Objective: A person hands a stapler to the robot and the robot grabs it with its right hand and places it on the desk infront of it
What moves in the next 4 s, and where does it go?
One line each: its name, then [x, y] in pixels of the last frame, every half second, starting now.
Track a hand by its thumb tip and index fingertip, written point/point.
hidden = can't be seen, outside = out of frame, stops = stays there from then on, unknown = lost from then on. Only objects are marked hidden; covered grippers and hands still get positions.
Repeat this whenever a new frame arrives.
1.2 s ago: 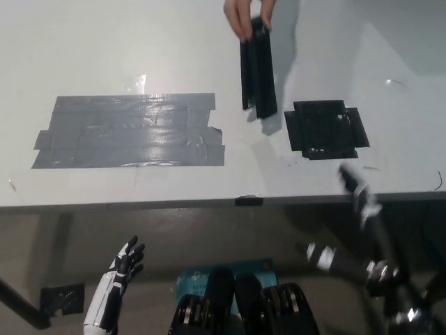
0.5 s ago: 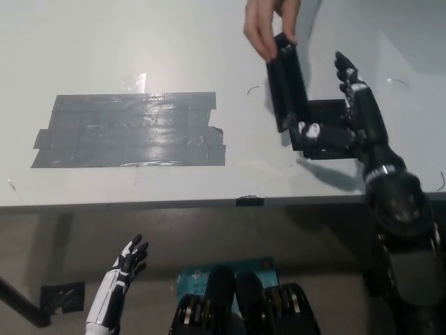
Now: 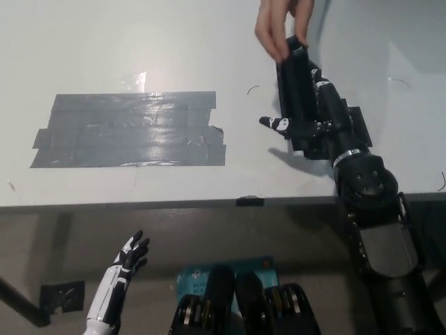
black stapler: [298, 88] [309, 99] [315, 80] [292, 101] [268, 134] [269, 138] [272, 139] [272, 139] [267, 139]
left robot hand: [131, 251]/[141, 231] [130, 249]/[141, 229] [130, 248]/[141, 228] [131, 248]/[141, 227] [131, 244]/[142, 223] [132, 240]/[143, 219] [133, 238]/[144, 218] [134, 238]/[145, 219] [134, 247]/[144, 228]
right robot hand: [260, 120]/[311, 64] [285, 107]/[313, 83] [294, 80]/[323, 53] [269, 100]/[295, 72] [247, 135]/[265, 105] [249, 145]/[262, 96] [257, 107]/[289, 41] [275, 74]/[336, 0] [301, 221]/[349, 135]
human hand: [303, 45]/[286, 58] [304, 60]/[286, 75] outside outside outside outside outside outside outside

